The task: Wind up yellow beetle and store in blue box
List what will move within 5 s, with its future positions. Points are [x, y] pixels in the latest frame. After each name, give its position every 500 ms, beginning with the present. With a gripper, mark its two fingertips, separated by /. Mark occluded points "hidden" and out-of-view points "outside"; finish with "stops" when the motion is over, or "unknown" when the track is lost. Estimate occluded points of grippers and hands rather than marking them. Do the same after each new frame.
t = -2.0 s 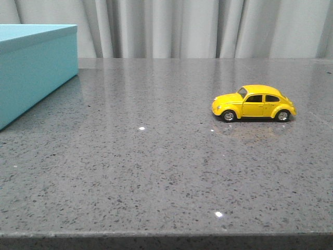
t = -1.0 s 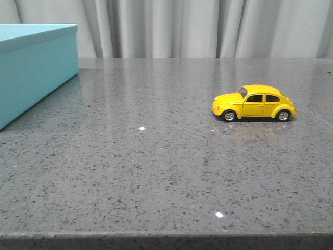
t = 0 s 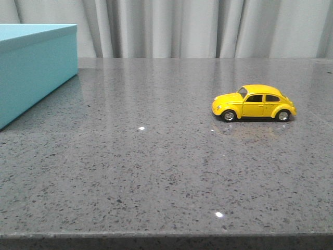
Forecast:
yellow toy beetle car: [254, 103] [254, 103] [254, 103] [254, 103] [254, 103] [254, 103] [254, 103] [275, 103] [309, 103] [246, 100] [183, 98]
right gripper: outside outside outside outside [254, 59]/[302, 66] [247, 82]/[293, 87] [242, 94]/[288, 98] [263, 95]/[305, 98] [299, 95]/[332, 98] [295, 62]/[332, 66] [291, 30]/[332, 33]

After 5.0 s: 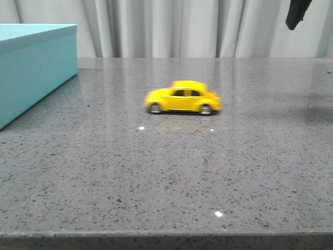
yellow toy beetle car: [183, 98] [95, 94] [78, 94] [78, 94] [78, 94] [78, 94] [78, 94] [88, 56] hidden hidden hidden
left gripper: outside outside [19, 10]/[26, 7] [47, 23]/[59, 14] [78, 79]/[87, 75] [77, 98]/[83, 90] [79, 100]/[85, 92] [90, 59]/[96, 53] outside outside outside

